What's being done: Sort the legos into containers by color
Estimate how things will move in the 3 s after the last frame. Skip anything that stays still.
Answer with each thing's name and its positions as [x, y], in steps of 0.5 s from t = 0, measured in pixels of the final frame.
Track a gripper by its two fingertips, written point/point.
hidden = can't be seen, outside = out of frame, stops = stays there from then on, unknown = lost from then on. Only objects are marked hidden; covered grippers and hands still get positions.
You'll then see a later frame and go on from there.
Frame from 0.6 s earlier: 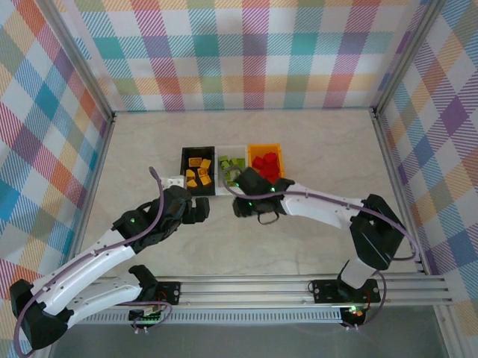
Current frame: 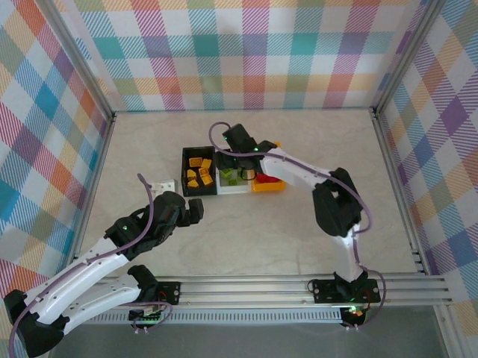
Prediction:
robot's left gripper: [167, 205]/[196, 202] [147, 169]/[177, 163] [140, 183]/[166, 178] [146, 181]/[172, 177] stops
robot's right gripper: [221, 160]/[240, 157] [249, 170]/[275, 168] [275, 176]/[302, 178] [294, 179]/[322, 181] [327, 168]/[356, 173] [324, 176]/[349, 180] [321, 170]/[346, 173]

